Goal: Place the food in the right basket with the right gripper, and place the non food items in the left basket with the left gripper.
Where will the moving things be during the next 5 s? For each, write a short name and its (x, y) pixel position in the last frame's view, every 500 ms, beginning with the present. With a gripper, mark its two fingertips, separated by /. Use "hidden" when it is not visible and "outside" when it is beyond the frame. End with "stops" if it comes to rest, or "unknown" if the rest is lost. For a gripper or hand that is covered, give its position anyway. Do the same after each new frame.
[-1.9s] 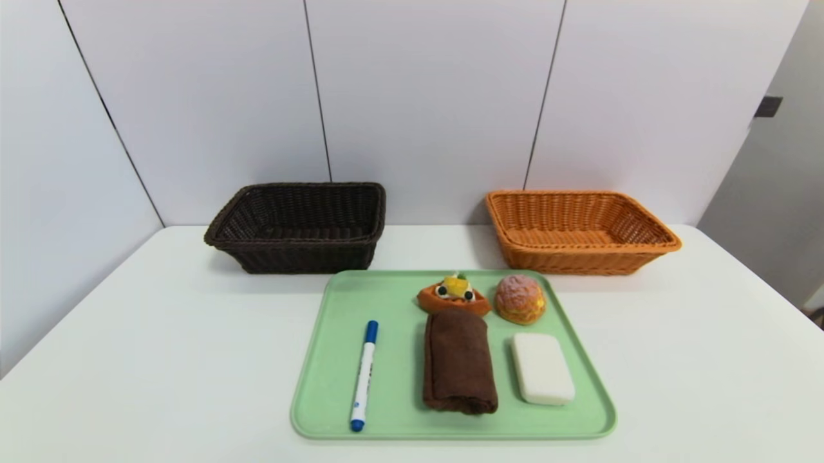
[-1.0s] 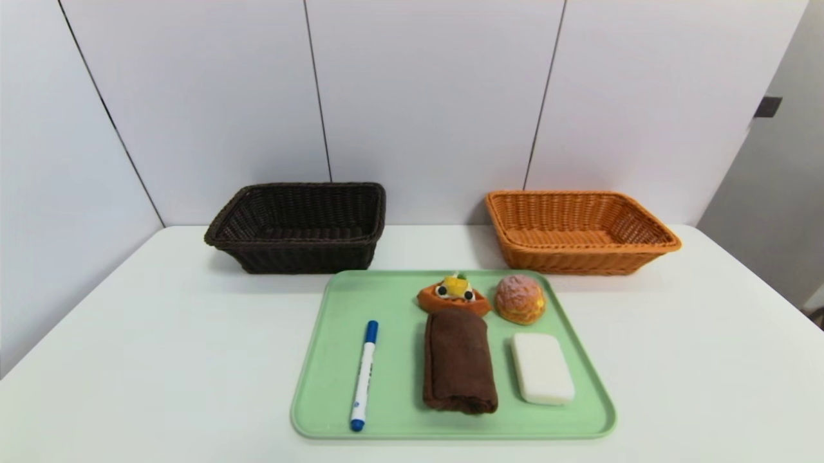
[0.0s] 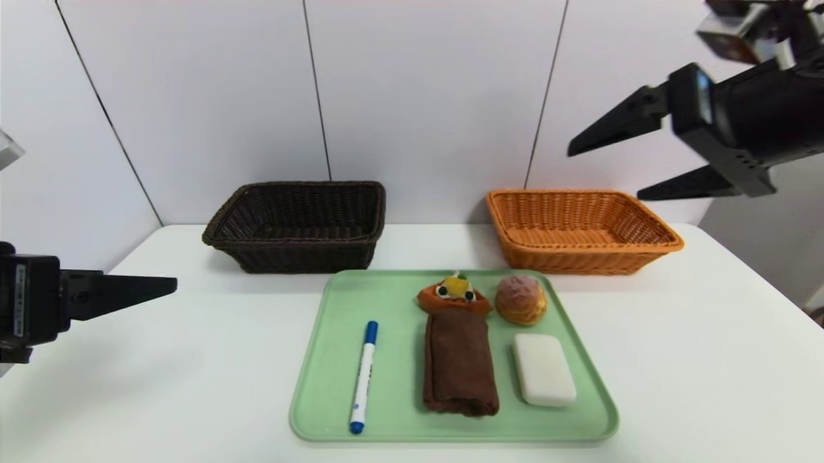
pink-topped cream puff: (520, 300) (520, 300) (520, 300) (520, 300) (520, 300) (520, 300) (519, 301) (526, 294) (540, 264) (557, 222) (573, 180)
robot's left gripper: (91, 279)/(165, 282) (120, 291)/(193, 289) (168, 283)/(243, 284) (196, 291)/(269, 292) (197, 305)/(269, 308) (195, 310)/(268, 314) stops
robot's right gripper: (582, 152)/(650, 192) (525, 254)/(608, 275) (510, 279)/(587, 292) (504, 284)/(573, 295) (496, 292)/(561, 303) (492, 296)/(556, 307) (506, 301)/(539, 306) (514, 291)/(543, 297) (516, 289)/(548, 297) (529, 194)/(559, 204) (566, 178)/(590, 189)

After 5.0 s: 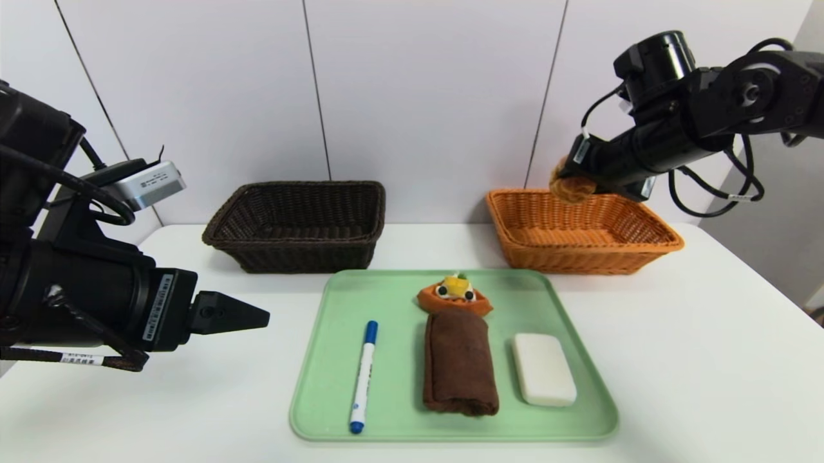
pink-topped cream puff: (573, 180) (566, 212) (566, 229) (568, 236) stops
robot's left gripper: (190, 311)/(263, 316) (192, 313)/(266, 319) (193, 314)/(266, 321) (191, 317)/(265, 322) (195, 306)/(268, 307) (196, 304)/(270, 304) (223, 309)/(298, 308) (301, 294)/(387, 284) (386, 312)/(477, 310) (420, 337)/(507, 340) (420, 346)/(498, 358)
robot's right gripper: (566, 178)/(590, 189) (561, 211)/(582, 221) (557, 223)/(586, 236) (557, 211)/(601, 228) (561, 178)/(613, 197) (562, 153)/(629, 176) (570, 222)/(655, 249) (593, 247)/(685, 276) (638, 250)/(735, 281) (646, 252)/(743, 285) (644, 261)/(741, 294)

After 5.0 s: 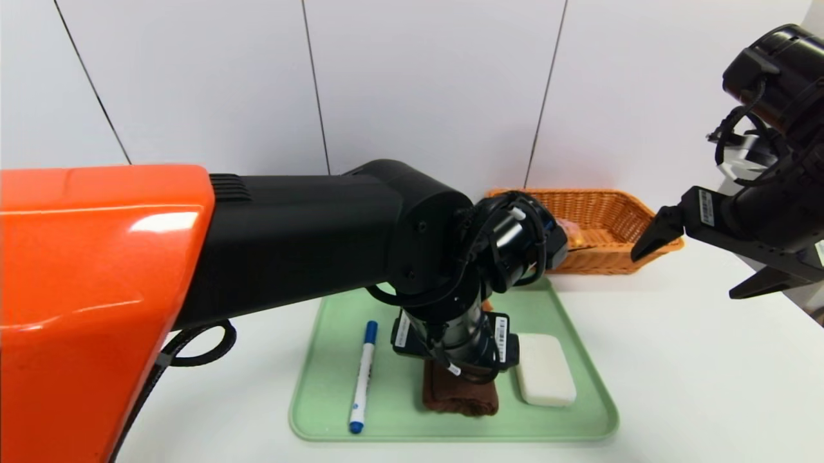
rolled brown towel: (460, 363) (459, 363) (457, 363) (455, 357) (454, 350) (447, 339) (367, 246) (297, 171) (292, 190) (287, 199) (287, 202)
robot's left gripper: (420, 346)/(498, 358) (429, 348)/(505, 360) (427, 355)/(502, 369) (428, 359)/(498, 373) (447, 362)/(473, 367) (446, 342)/(467, 345) (376, 241)/(396, 242) (296, 177)/(313, 175) (291, 194)/(306, 193) (286, 204)/(300, 203) (287, 207)/(301, 206)
robot's right gripper: (644, 261)/(741, 294) (639, 263)/(736, 296) (639, 263)/(735, 296) (642, 264)/(738, 297) (642, 265)/(740, 298) (643, 264)/(741, 297) (646, 265)/(745, 298) (644, 223)/(734, 258) (690, 152)/(773, 199) (736, 123)/(816, 179) (738, 126)/(817, 182)

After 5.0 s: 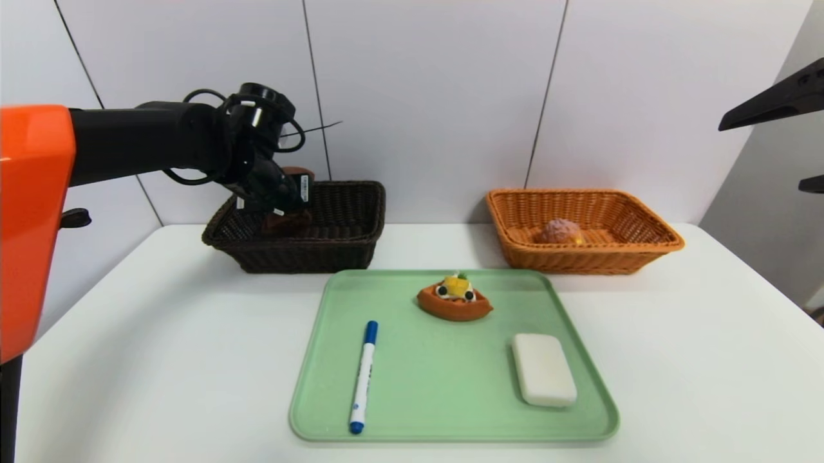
rolled brown towel: (287, 202) (281, 209) (287, 218) stops
robot's left gripper: (287, 207)/(301, 206) (279, 213)/(295, 212) (265, 214)/(303, 211) (258, 191)/(308, 188) (315, 209)/(382, 201) (386, 254)/(468, 245) (446, 292)/(536, 295) (477, 307)/(565, 313) (499, 338)/(590, 353) (509, 353)/(599, 368) (502, 357)/(584, 373)
robot's right gripper: (738, 126)/(817, 182) (725, 138)/(806, 192) (717, 145)/(798, 197) (713, 150)/(795, 202) (709, 156)/(792, 206) (704, 178)/(789, 226) (699, 204)/(787, 250) (698, 221)/(787, 268) (693, 236)/(784, 282) (691, 244)/(782, 288) (695, 254)/(787, 299)

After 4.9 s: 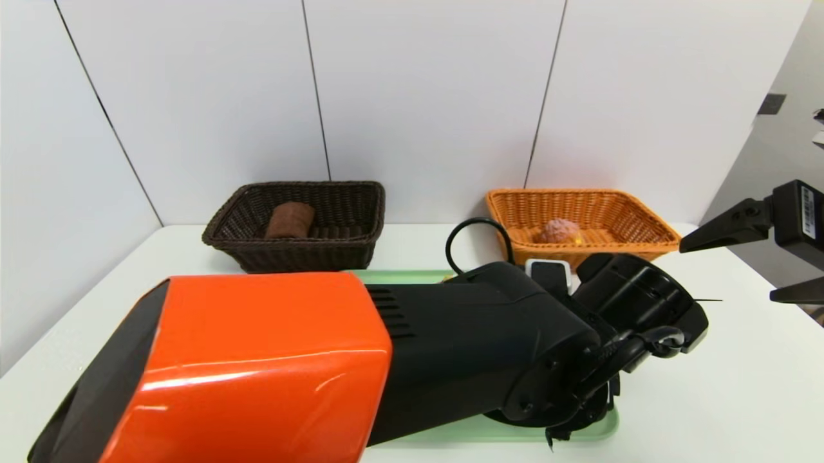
white soap bar: hidden hidden hidden hidden hidden hidden hidden hidden hidden (318, 176) (282, 201)
robot's left gripper: (506, 355)/(591, 370) (496, 361)/(573, 377) (495, 356)/(571, 374) (494, 357)/(569, 375) (509, 362)/(552, 373) (509, 362)/(552, 372) (513, 350)/(557, 360) (494, 288)/(541, 295) (389, 182)/(429, 180) (304, 169)/(338, 164) (265, 199)/(296, 195)
robot's right gripper: (694, 251)/(786, 296) (697, 257)/(789, 302) (699, 257)/(791, 302) (702, 259)/(795, 304) (703, 258)/(795, 304) (704, 258)/(796, 303) (704, 259)/(796, 304) (709, 264)/(802, 309) stops

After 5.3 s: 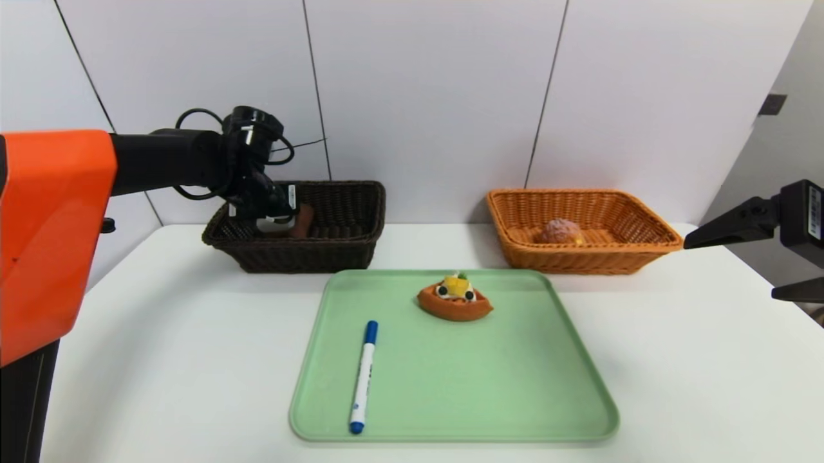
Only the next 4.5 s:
robot's left gripper: (266, 213)/(295, 209) (270, 220)/(298, 216) (266, 219)/(304, 215) (255, 187)/(301, 184) (236, 158)/(295, 153) (169, 192)/(245, 195) (98, 283)/(184, 299) (72, 330)/(158, 351) (72, 354)/(157, 378) (81, 357)/(165, 381)
robot's right gripper: (698, 249)/(788, 295) (694, 248)/(783, 292) (692, 248)/(781, 292) (695, 251)/(785, 289) (657, 223)/(737, 246) (555, 242)/(630, 243) (504, 294)/(561, 266) (475, 311)/(527, 280) (456, 319)/(504, 290) (448, 323)/(494, 295)

